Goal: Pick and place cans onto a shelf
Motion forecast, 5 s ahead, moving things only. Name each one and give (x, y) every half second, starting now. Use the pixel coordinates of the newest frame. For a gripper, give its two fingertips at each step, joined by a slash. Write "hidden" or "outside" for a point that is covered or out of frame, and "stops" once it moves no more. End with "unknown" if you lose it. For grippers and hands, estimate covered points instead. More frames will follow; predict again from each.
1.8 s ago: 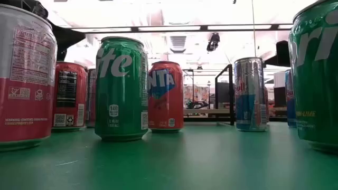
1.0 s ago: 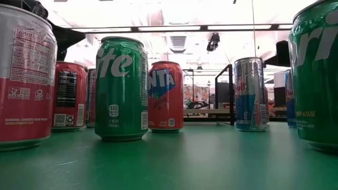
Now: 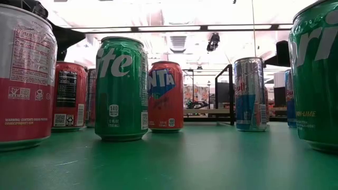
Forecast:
robot's left gripper: (84, 36)/(84, 36) (84, 36)/(84, 36) (84, 36)/(84, 36) outside outside (85, 25)/(85, 25) (89, 41)/(89, 39) (96, 51)/(94, 48) (104, 58)/(101, 57) (104, 66)/(101, 67) (104, 69)/(101, 70)
robot's right gripper: (263, 68)/(263, 68) (263, 68)/(263, 68) (261, 67)/(261, 67) (253, 33)/(253, 33) (235, 29)/(235, 29) (240, 41)/(240, 41) (241, 37)/(241, 38) (242, 33)/(242, 33) stops

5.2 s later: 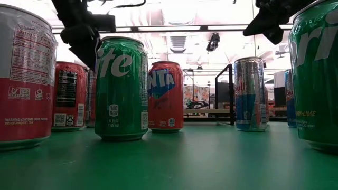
slim blue and silver Red Bull can: (99, 98) (99, 98) (99, 98) hidden (123, 33) (136, 45) hidden hidden hidden hidden hidden
robot's left gripper: (102, 73)/(99, 75) (102, 78)/(100, 79) (103, 81)/(102, 82) (110, 66)/(109, 65) (127, 28)/(124, 25) (140, 38)/(136, 37) (137, 56)/(132, 55) (136, 57)/(132, 56) (138, 63)/(134, 62) (136, 68)/(132, 68) (134, 71)/(131, 70)

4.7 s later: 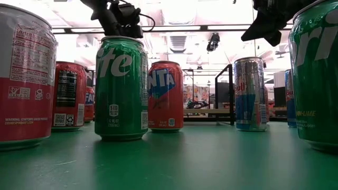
robot's left gripper: (136, 69)/(132, 69) (133, 73)/(129, 72) (133, 75)/(129, 74) (134, 74)/(129, 74) (136, 68)/(132, 67) (135, 54)/(135, 52) (134, 28)/(134, 27) (144, 32)/(145, 31) (137, 47)/(137, 47) (118, 57)/(118, 57) (125, 62)/(125, 62)
robot's right gripper: (240, 39)/(240, 39) (240, 39)/(240, 39) (240, 39)/(240, 39) (240, 39)/(240, 39) (234, 29)/(234, 29) (220, 22)/(220, 22) (198, 17)/(198, 17) (185, 28)/(185, 28) (170, 33)/(170, 33) (154, 36)/(154, 36) (150, 58)/(150, 58)

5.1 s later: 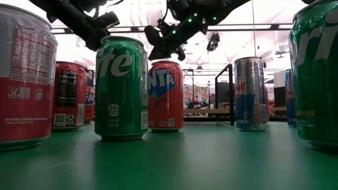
robot's left gripper: (125, 62)/(125, 62) (124, 65)/(124, 66) (123, 65)/(123, 66) (122, 65)/(122, 65) (122, 65)/(122, 65) (119, 69)/(119, 69) (122, 69)/(122, 70) (120, 71)/(120, 71) (120, 72)/(120, 72) (122, 70)/(122, 70) (119, 72)/(119, 72)
robot's right gripper: (149, 60)/(149, 60) (145, 72)/(145, 72) (140, 70)/(140, 70) (137, 69)/(137, 69) (135, 70)/(135, 70) (140, 73)/(140, 73) (139, 69)/(139, 69) (132, 66)/(132, 66) (141, 70)/(141, 70) (135, 75)/(135, 75) (134, 77)/(134, 77)

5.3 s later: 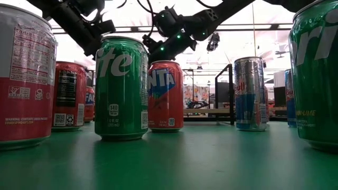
robot's left gripper: (116, 68)/(116, 69) (115, 59)/(115, 59) (116, 58)/(116, 58) (123, 65)/(124, 65) (120, 68)/(120, 68) (122, 53)/(122, 53) (117, 33)/(117, 33) (117, 34)/(117, 33) (113, 62)/(113, 62) (124, 73)/(124, 73) (120, 73)/(121, 74)
robot's right gripper: (137, 77)/(137, 77) (134, 75)/(134, 75) (133, 76)/(133, 76) (137, 73)/(137, 73) (137, 73)/(137, 73) (131, 77)/(131, 77) (124, 68)/(124, 68) (122, 63)/(122, 63) (134, 55)/(134, 55) (137, 57)/(137, 57) (137, 58)/(137, 58)

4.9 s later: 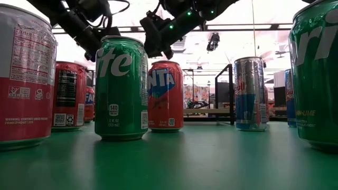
robot's left gripper: (120, 73)/(121, 74) (117, 78)/(117, 79) (120, 84)/(120, 84) (120, 86)/(120, 87) (120, 86)/(121, 86) (121, 86)/(121, 86) (124, 83)/(124, 84) (124, 83)/(124, 83) (123, 69)/(123, 70) (122, 61)/(122, 61) (115, 64)/(115, 63)
robot's right gripper: (137, 57)/(137, 57) (138, 59)/(138, 59) (139, 61)/(139, 61) (139, 61)/(139, 61) (139, 61)/(139, 61) (139, 61)/(139, 61) (139, 61)/(139, 61) (139, 61)/(139, 61) (139, 61)/(139, 61) (139, 65)/(139, 65) (137, 64)/(137, 64)

